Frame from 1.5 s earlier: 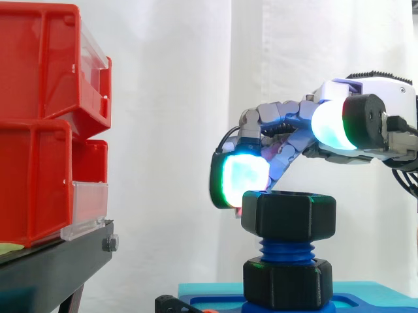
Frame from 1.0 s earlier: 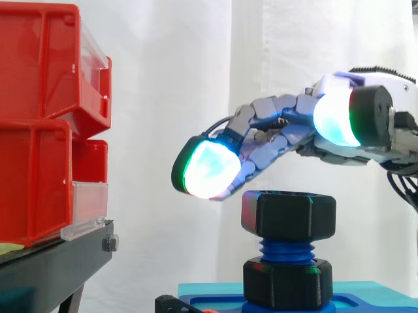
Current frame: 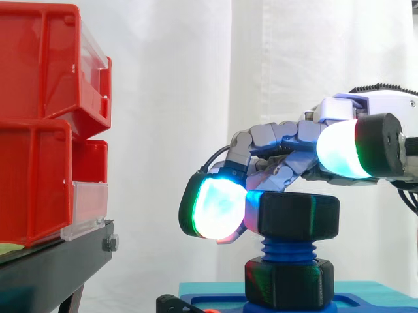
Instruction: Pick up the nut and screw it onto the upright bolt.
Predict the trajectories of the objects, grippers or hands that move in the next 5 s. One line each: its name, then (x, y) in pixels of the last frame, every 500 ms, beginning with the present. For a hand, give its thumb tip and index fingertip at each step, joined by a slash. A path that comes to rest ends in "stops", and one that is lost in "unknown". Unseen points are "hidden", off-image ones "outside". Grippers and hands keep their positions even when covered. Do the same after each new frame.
five-fingered robot hand: (320, 147)/(214, 235) (315, 149)/(224, 233) (310, 150)/(234, 231) (307, 132)/(216, 212) (317, 126)/(205, 207) (320, 135)/(221, 218) (316, 144)/(241, 228) (315, 143)/(263, 230) (310, 122)/(285, 201) (313, 107)/(247, 185) (317, 98)/(217, 174)

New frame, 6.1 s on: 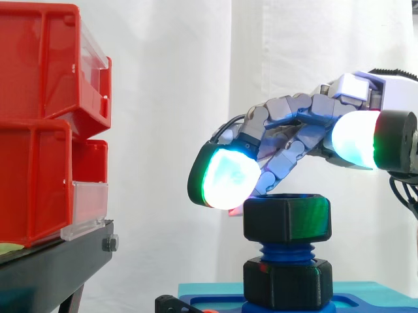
five-fingered robot hand: (335, 136)/(223, 206) (330, 151)/(244, 211) (326, 148)/(246, 201) (327, 140)/(219, 190) (336, 142)/(208, 203) (342, 164)/(213, 222) (338, 175)/(232, 231) (331, 167)/(261, 233) (330, 155)/(266, 224) (331, 135)/(219, 187) (326, 130)/(205, 185)

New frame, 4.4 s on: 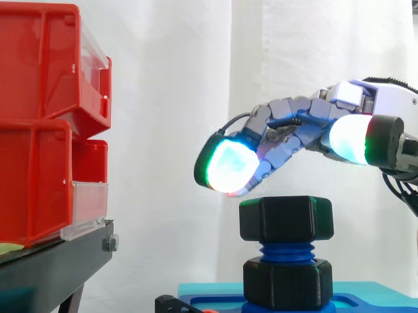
five-fingered robot hand: (332, 137)/(224, 189) (326, 129)/(204, 183) (328, 137)/(212, 192) (330, 147)/(222, 203) (332, 155)/(232, 212) (331, 151)/(232, 203) (336, 138)/(214, 186) (337, 150)/(201, 196) (328, 187)/(191, 232) (312, 195)/(181, 251) (315, 192)/(182, 248)

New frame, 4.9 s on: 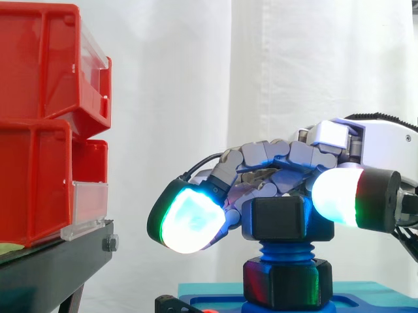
five-fingered robot hand: (315, 194)/(182, 250) (320, 177)/(179, 235) (330, 179)/(189, 234) (339, 181)/(199, 233) (349, 183)/(210, 233) (347, 185)/(221, 231) (351, 179)/(233, 223) (348, 164)/(227, 209) (337, 156)/(195, 196) (332, 155)/(183, 197) (335, 166)/(201, 221)

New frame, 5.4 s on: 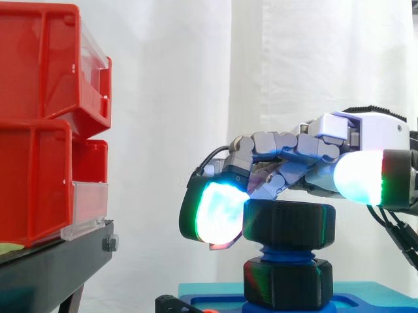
five-fingered robot hand: (337, 175)/(216, 241) (339, 166)/(230, 230) (339, 149)/(233, 212) (340, 125)/(217, 191) (349, 110)/(194, 181) (351, 124)/(206, 196) (352, 139)/(219, 211) (353, 145)/(229, 217) (353, 140)/(237, 210) (340, 98)/(208, 164) (333, 102)/(192, 178)

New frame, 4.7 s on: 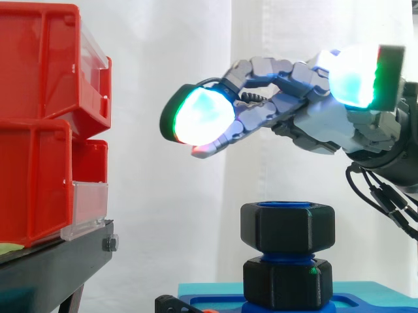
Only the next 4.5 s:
five-fingered robot hand: (334, 78)/(193, 142) (333, 117)/(192, 202) (346, 149)/(201, 234) (346, 143)/(213, 228) (341, 138)/(227, 220) (334, 147)/(247, 225) (323, 141)/(259, 221) (320, 138)/(236, 218) (318, 134)/(213, 215) (315, 131)/(190, 213)

